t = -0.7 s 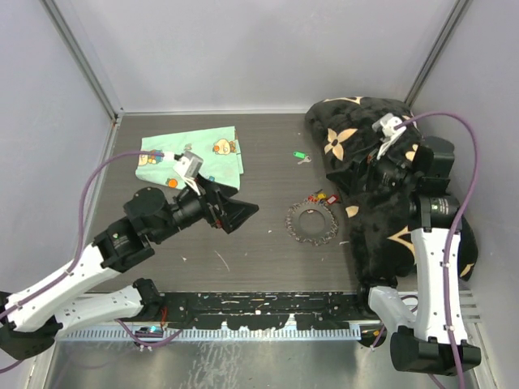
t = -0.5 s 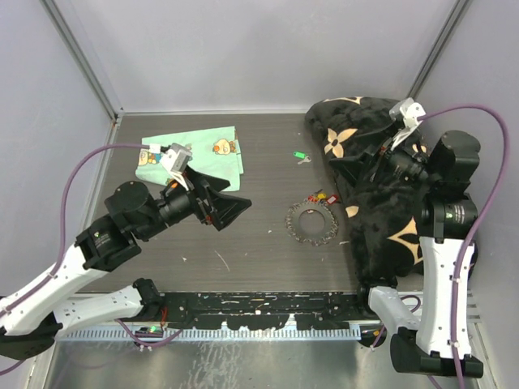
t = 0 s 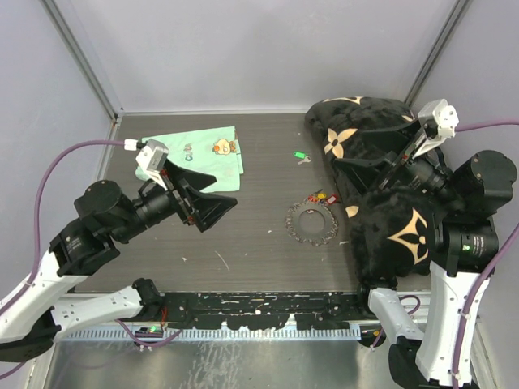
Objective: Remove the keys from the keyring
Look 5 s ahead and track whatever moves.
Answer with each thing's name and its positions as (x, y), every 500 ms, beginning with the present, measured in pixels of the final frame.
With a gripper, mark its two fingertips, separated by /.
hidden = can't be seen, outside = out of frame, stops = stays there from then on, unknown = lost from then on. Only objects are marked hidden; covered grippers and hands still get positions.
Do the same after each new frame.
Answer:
robot's left gripper: (218, 179)/(238, 198) (215, 182)/(233, 202) (215, 184)/(232, 204) (217, 184)/(234, 205) (218, 187)/(235, 208) (220, 186)/(238, 207) (225, 186)/(243, 206) (227, 186)/(244, 207) (229, 184)/(246, 206) (230, 184)/(246, 206) (231, 177)/(250, 201)
robot's right gripper: (337, 155)/(363, 131) (343, 144)/(369, 128) (343, 146)/(371, 127) (346, 148)/(375, 130) (348, 143)/(378, 126) (348, 141)/(378, 126) (348, 143)/(378, 125) (348, 142)/(378, 126) (346, 142)/(375, 128) (348, 140)/(377, 126) (349, 135)/(379, 123)

